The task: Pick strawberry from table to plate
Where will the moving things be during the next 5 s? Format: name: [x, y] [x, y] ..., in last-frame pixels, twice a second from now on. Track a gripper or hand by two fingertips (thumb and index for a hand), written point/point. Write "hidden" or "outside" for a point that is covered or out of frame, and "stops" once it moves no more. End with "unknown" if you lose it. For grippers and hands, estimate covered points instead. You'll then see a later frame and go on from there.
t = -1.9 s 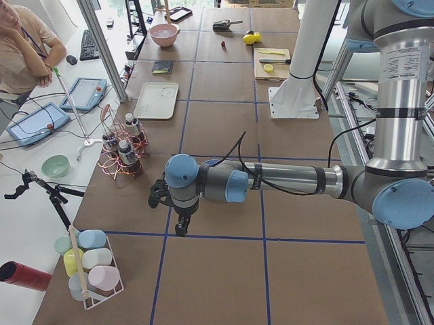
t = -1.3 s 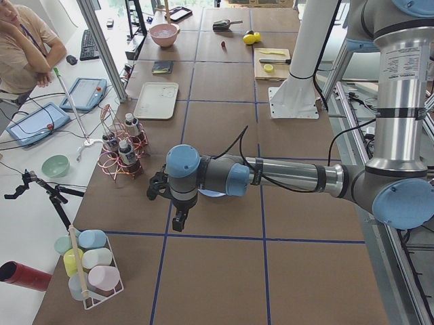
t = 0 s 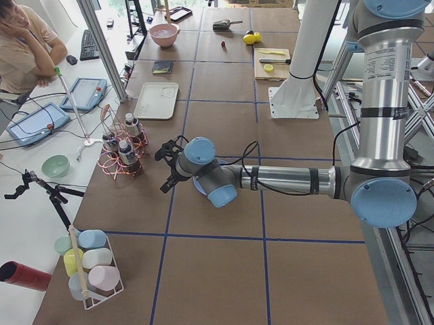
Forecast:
blue plate: [214, 178] [214, 178] [215, 176] [216, 170] [218, 163] [219, 142] [219, 119] [220, 98] stops
robot's left gripper: [168, 189]/[182, 173] [192, 199]/[200, 182] [204, 205]/[208, 192] [209, 200]/[212, 192] [212, 181]/[212, 181] [200, 141]/[201, 140] [206, 110]/[207, 110] [216, 109]/[216, 109] [214, 113]/[215, 109] [199, 117]/[205, 105] [155, 156]/[170, 143]

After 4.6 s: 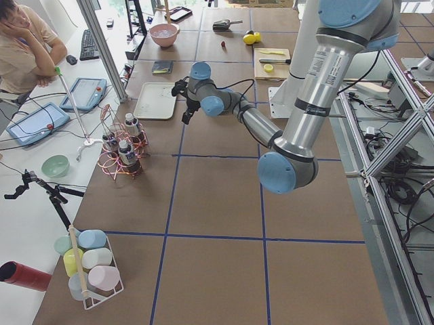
red strawberry: [223, 45] [223, 45] [223, 45] [223, 45] [223, 45] [223, 45] [223, 45] [220, 48] [216, 53] [214, 75] [217, 88]
human hand on the left: [8, 25]/[3, 22] [8, 25]/[3, 22] [8, 25]/[3, 22] [8, 25]/[3, 22] [8, 25]/[3, 22] [8, 25]/[3, 22] [8, 25]/[3, 22] [7, 22]/[2, 19] [4, 18]/[1, 12] [4, 16]/[2, 9] [6, 19]/[2, 15]
robot's left gripper: [188, 123]/[197, 110] [149, 180]/[165, 164] [165, 239]/[179, 216] [175, 244]/[187, 220] [174, 244]/[187, 220] [174, 243]/[187, 219] [175, 239]/[187, 216] [175, 239]/[187, 215] [175, 239]/[188, 216] stops
robot's right gripper: [208, 8]/[205, 3] [206, 11]/[203, 6] [207, 15]/[204, 10] [214, 30]/[211, 24] [220, 40]/[217, 35] [222, 45]/[219, 40] [222, 47]/[220, 43] [220, 47]/[219, 45] [212, 52]/[211, 50] [210, 72]/[209, 70] [213, 95]/[213, 92]

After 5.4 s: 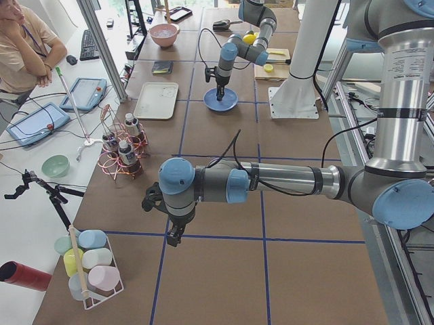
robot's left gripper: [178, 241]/[190, 217] [177, 240]/[190, 216] [178, 241]/[190, 218] [183, 242]/[193, 218] [187, 239]/[195, 214] stops
robot's right gripper: [216, 100]/[215, 97] [216, 102]/[216, 97] [207, 92]/[206, 82] [185, 53]/[182, 46] [185, 20]/[181, 13] [200, 8]/[197, 2] [214, 8]/[212, 2] stops

